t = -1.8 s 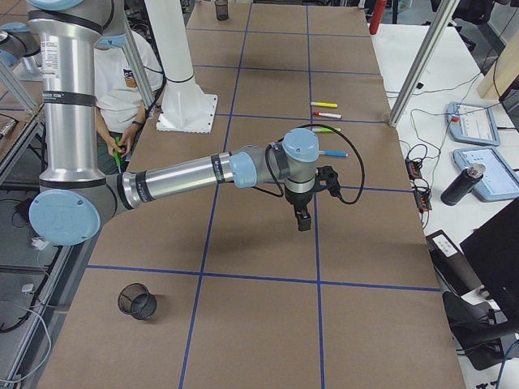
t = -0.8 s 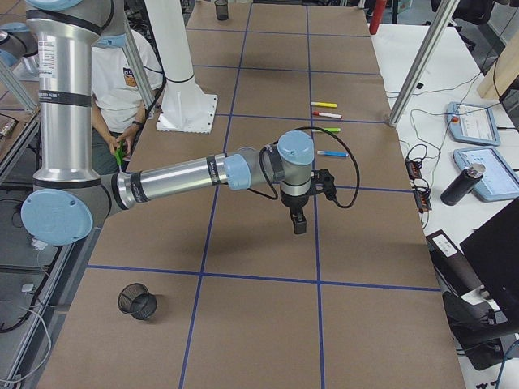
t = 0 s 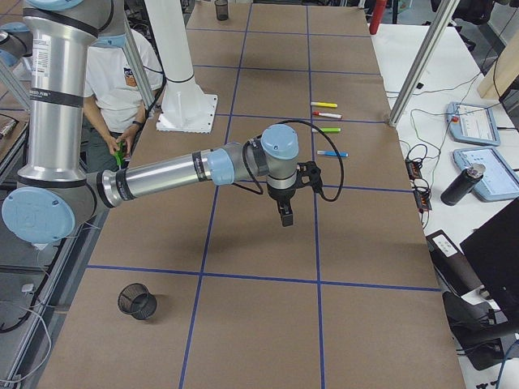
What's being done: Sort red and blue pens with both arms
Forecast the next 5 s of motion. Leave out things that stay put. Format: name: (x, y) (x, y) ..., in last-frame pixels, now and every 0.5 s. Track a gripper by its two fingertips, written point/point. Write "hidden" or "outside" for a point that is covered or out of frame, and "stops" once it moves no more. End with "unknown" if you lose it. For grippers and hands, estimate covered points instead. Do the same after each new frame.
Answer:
robot's left gripper: outside/(292, 0) outside/(291, 5) (296, 3)/(293, 8) (299, 27)/(295, 33) (308, 51)/(302, 60) (322, 84)/(317, 93) (333, 99)/(328, 109) (337, 106)/(334, 115) (335, 110)/(332, 118) (334, 113)/(332, 119) (334, 115)/(332, 119)

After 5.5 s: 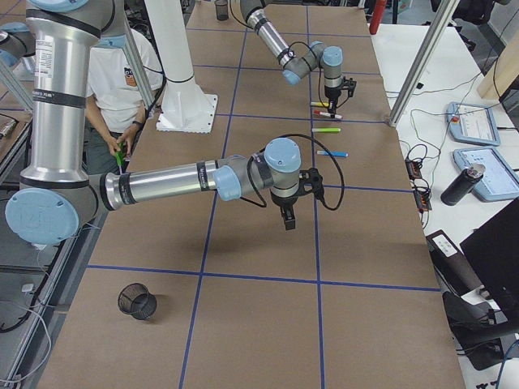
white pen with red cap: (328, 115) (327, 105) (321, 84) (309, 45) (299, 24) (293, 11) hidden hidden hidden hidden hidden
robot's left gripper: (334, 116)/(334, 118) (338, 109)/(337, 110) (324, 82)/(324, 83) (313, 46)/(314, 47) (304, 21)/(304, 22) outside/(284, 0) outside outside outside outside outside
robot's right gripper: (283, 200)/(289, 225) (284, 199)/(290, 224) (286, 198)/(292, 222) (288, 195)/(294, 220) (290, 195)/(296, 219) (304, 183)/(309, 206) (310, 171)/(313, 191) stops

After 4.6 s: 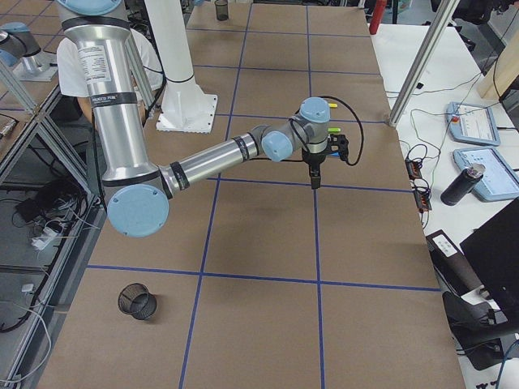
robot's right gripper: (312, 168)/(315, 188) (312, 168)/(315, 188) (312, 168)/(315, 188) (312, 168)/(315, 188) (312, 168)/(315, 188) (312, 168)/(314, 188) (313, 166)/(315, 186) (313, 162)/(315, 182) (316, 148)/(315, 166) (331, 143)/(329, 158) (338, 147)/(338, 160)

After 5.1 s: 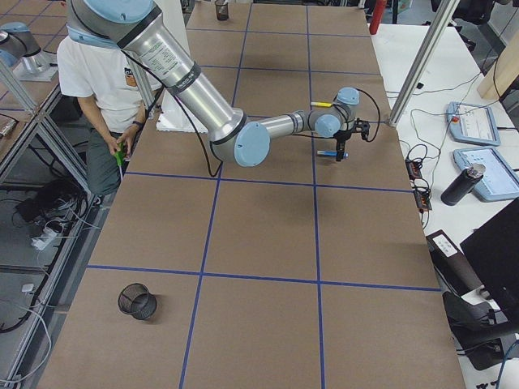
blue pen: (332, 153) (332, 153) (332, 153) (330, 157) (325, 165) (312, 185) (279, 220) (235, 249) (191, 279) (164, 291) (147, 292)
robot's right gripper: (338, 149)/(338, 162) (339, 150)/(339, 159) (339, 152)/(339, 155) (345, 148)/(345, 151) (343, 152)/(342, 155) (321, 185)/(320, 189) (288, 228)/(286, 232) (245, 264)/(242, 269) (188, 287)/(185, 293) (154, 289)/(151, 295) (150, 290)/(147, 296)

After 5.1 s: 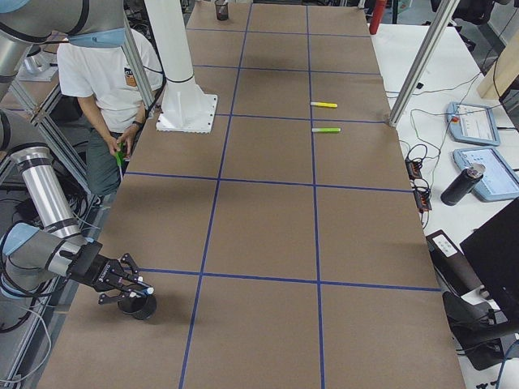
robot's left gripper: outside/(316, 1) outside/(315, 0) outside outside outside outside outside outside outside outside/(310, 2) outside/(305, 2)
robot's right gripper: (151, 289)/(148, 295) (147, 287)/(145, 293) (148, 286)/(146, 292) (145, 289)/(142, 295) (142, 294)/(139, 300) (140, 296)/(136, 303) (148, 279)/(138, 310) (198, 283)/(189, 316) (259, 275)/(255, 308) (285, 248)/(284, 276) (275, 229)/(278, 256)

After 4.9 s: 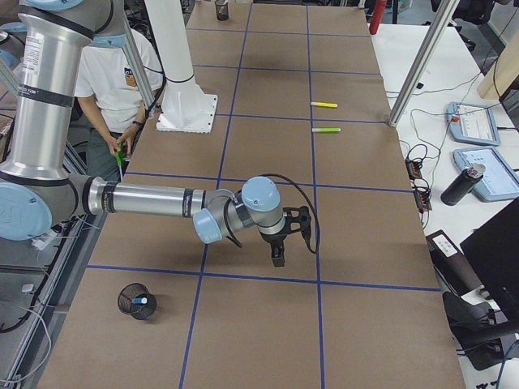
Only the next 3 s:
robot's left gripper: outside/(307, 1) outside/(301, 2) outside/(299, 1) stops
robot's right gripper: (279, 233)/(281, 260) (269, 225)/(273, 252) (268, 226)/(272, 253) (269, 225)/(274, 252) (271, 223)/(276, 250) stops

